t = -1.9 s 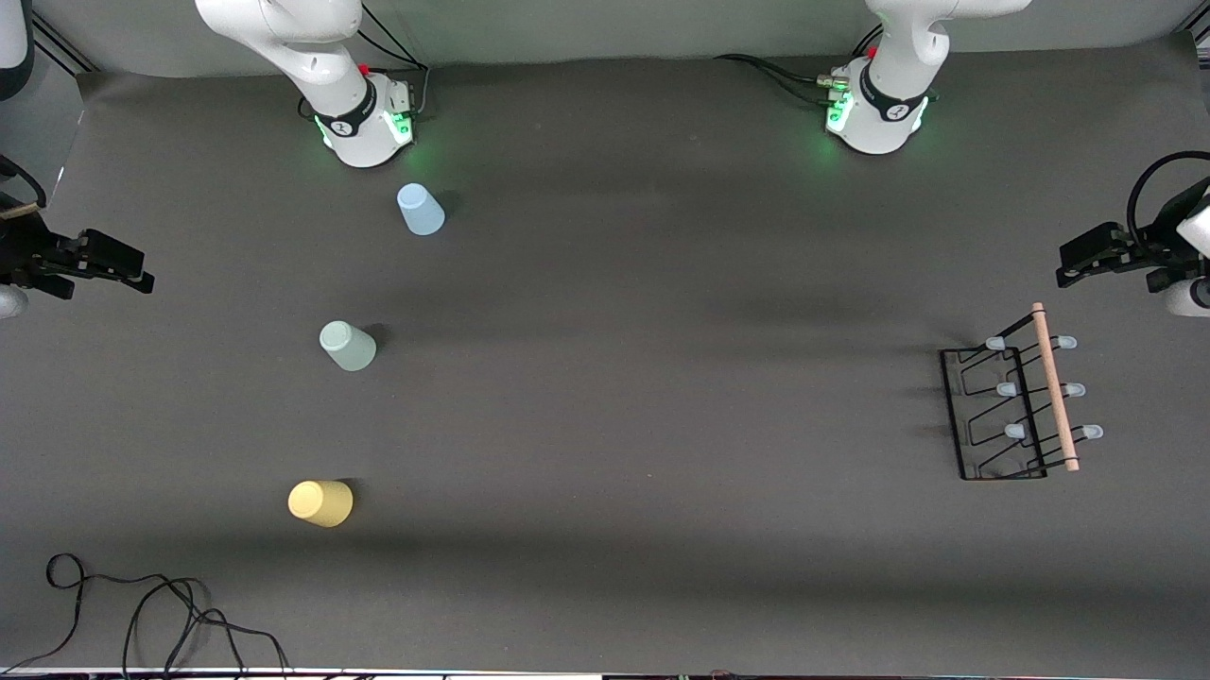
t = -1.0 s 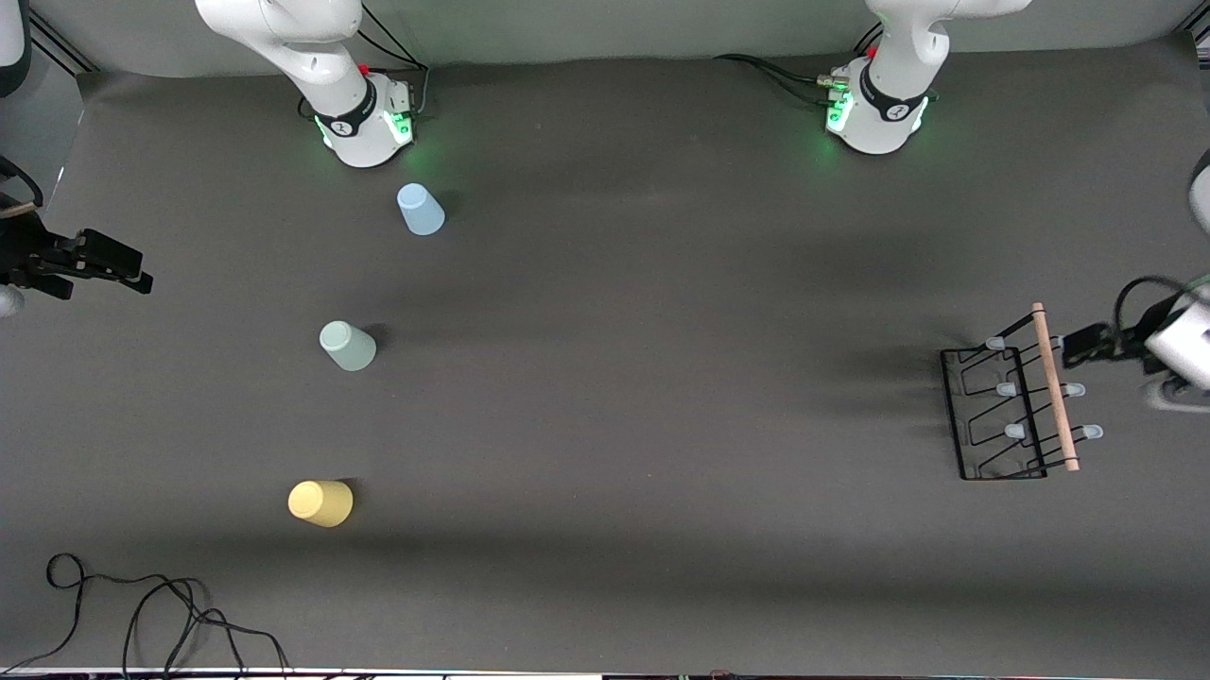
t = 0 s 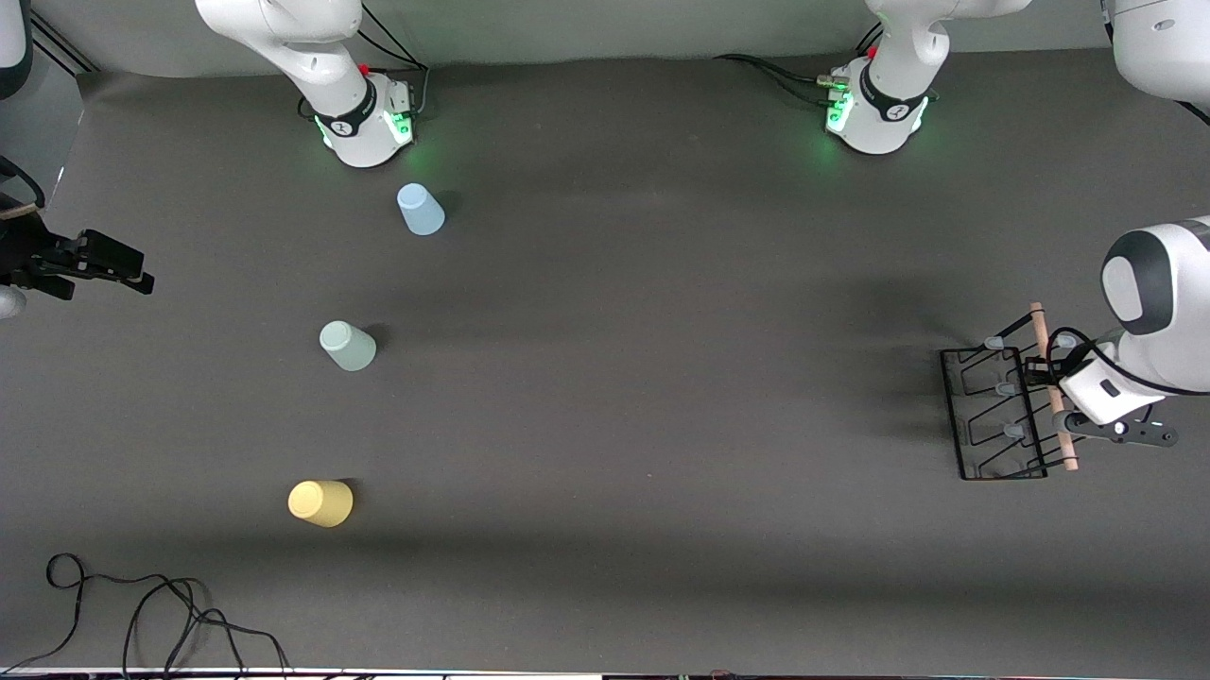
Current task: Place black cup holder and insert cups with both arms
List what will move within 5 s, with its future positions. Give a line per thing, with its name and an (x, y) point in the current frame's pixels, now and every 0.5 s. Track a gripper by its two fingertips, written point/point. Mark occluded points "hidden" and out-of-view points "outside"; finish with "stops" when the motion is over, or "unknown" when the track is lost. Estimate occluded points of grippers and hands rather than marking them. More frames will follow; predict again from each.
black wire cup holder with wooden handle: (1015, 397) (1020, 391) (946, 402) (759, 377) (641, 359) (563, 346) (543, 337) (537, 329) stops
robot's left gripper: (1031, 379)/(1050, 381) (1051, 379)/(1059, 380) (962, 390)/(969, 390) (760, 354)/(767, 353) (608, 307)/(614, 307) (545, 316)/(551, 317) (525, 303)/(531, 303) (500, 308)/(537, 311) (542, 337)/(605, 336) (734, 347)/(808, 344) (958, 334)/(1041, 330)
robot's right gripper: (75, 292)/(149, 287) (78, 294)/(152, 289) (82, 296)/(155, 290) (117, 295)/(188, 288) (166, 258)/(233, 252) (198, 242)/(264, 237) (227, 285)/(286, 281) (284, 326)/(335, 323) (315, 349)/(361, 347) (324, 347)/(367, 345) (323, 345)/(356, 343)

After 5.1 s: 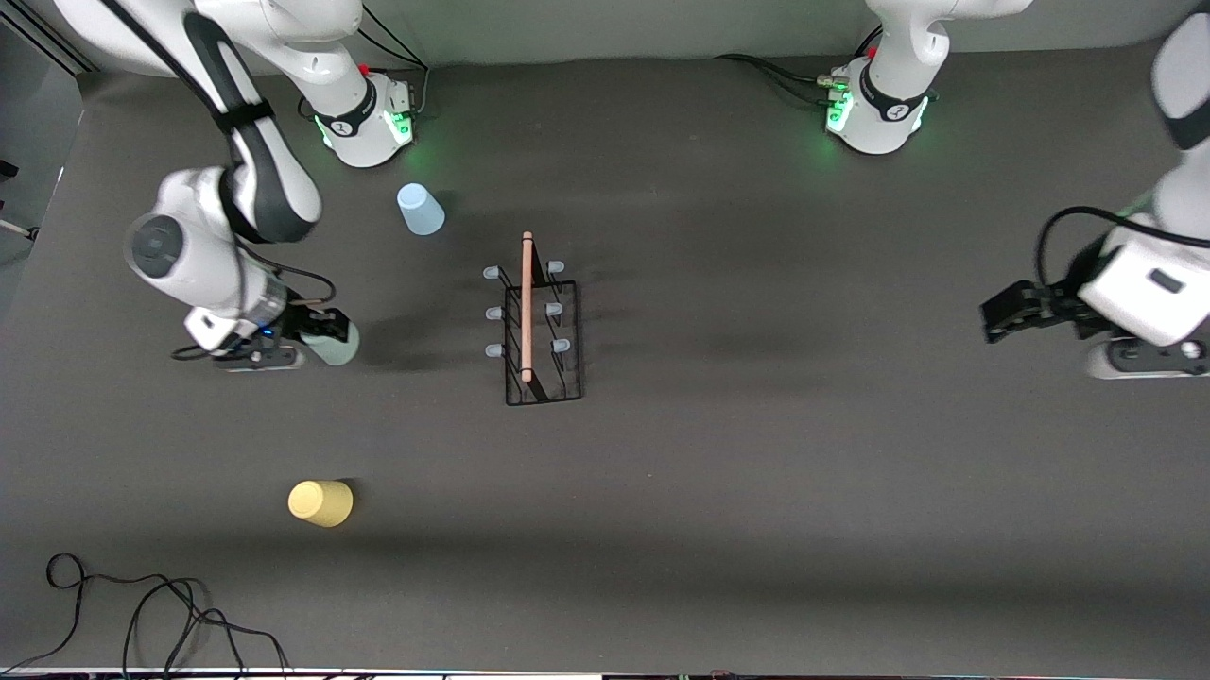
pale green cup: (331, 338) (244, 273) (326, 244) (430, 230) (476, 243) (481, 258) (485, 269) (491, 280) (499, 285) stops
robot's left gripper: (993, 334)/(1077, 330) (1079, 260)/(1172, 262) (1075, 250)/(1167, 251) (1060, 254)/(1149, 258) (1045, 261)/(1130, 266) (1054, 263)/(1139, 267) (1052, 261)/(1137, 266) (1053, 263)/(1137, 268) (1060, 264)/(1146, 268) (1062, 278)/(1150, 283) (1060, 279)/(1147, 283)
robot's right gripper: (309, 339)/(344, 337) (217, 276)/(261, 273) (272, 240)/(317, 246) (422, 217)/(454, 243) (454, 231)/(482, 258) (463, 248)/(487, 273) (468, 254)/(491, 280) (472, 266)/(495, 291) (459, 252)/(495, 291) (394, 274)/(440, 311) (217, 375)/(277, 385)

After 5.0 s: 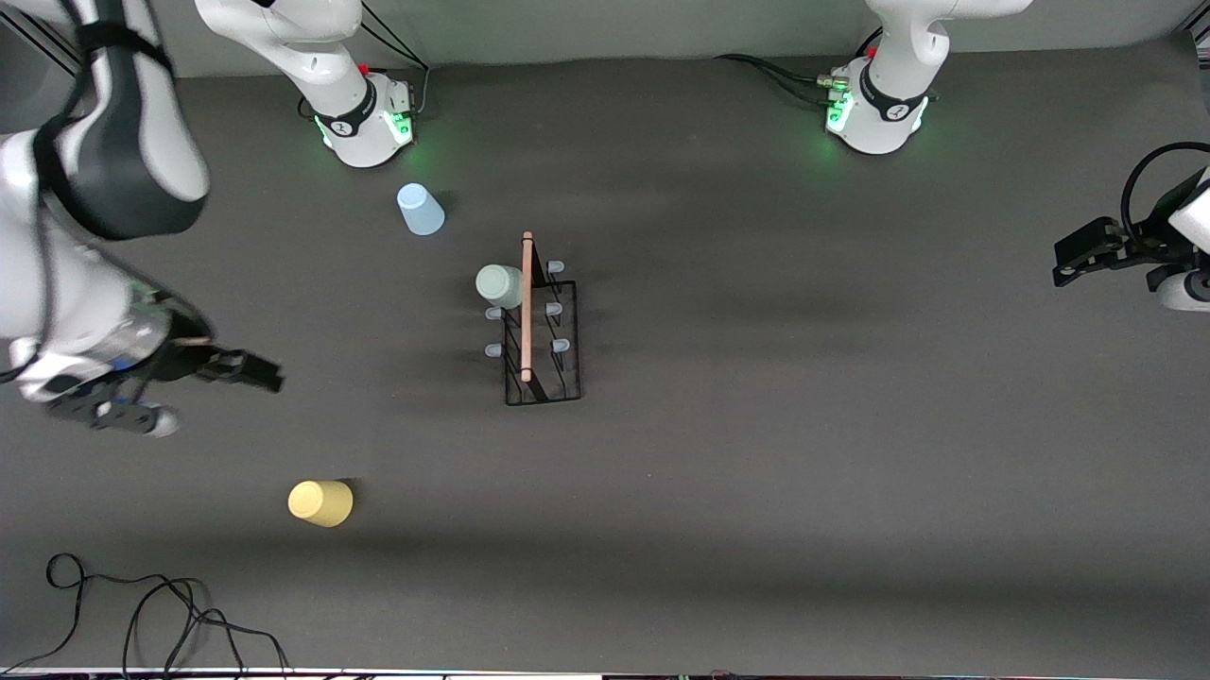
yellow cup: (321, 502) (321, 502) (321, 502) (320, 502) (318, 501) (256, 476) (230, 401) (361, 347) (462, 327) (489, 327) (492, 338)
robot's right gripper: (217, 375)/(277, 385) (212, 439)/(271, 442) (251, 499)/(306, 501) (290, 508)/(340, 509) (297, 505)/(332, 506) (228, 484)/(271, 484) (185, 393)/(234, 401) (341, 336)/(378, 363) (450, 314)/(481, 343) (469, 314)/(497, 340) (472, 324)/(498, 349)

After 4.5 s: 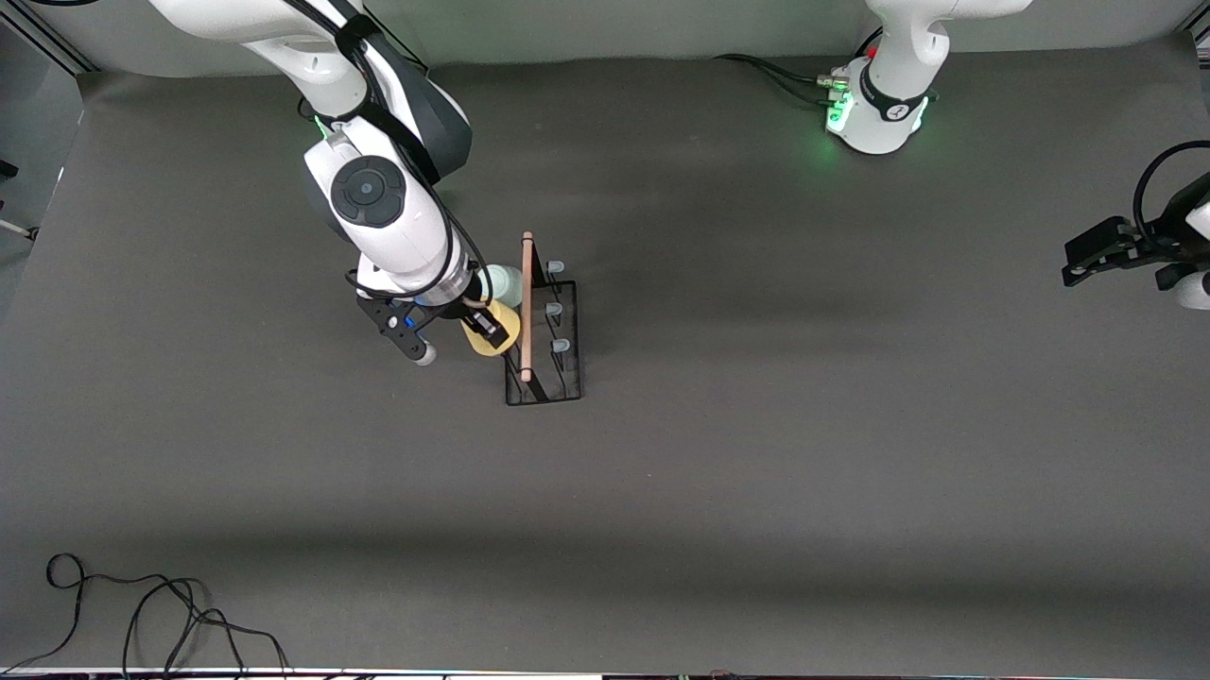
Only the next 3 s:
yellow cup: (490, 327) (492, 339) (494, 350) stops
robot's right gripper: (470, 314)/(497, 340) (472, 324)/(498, 349) (476, 339)/(501, 365) (454, 339)/(489, 379) (412, 302)/(457, 346) (246, 299)/(316, 322) (94, 292)/(165, 298)

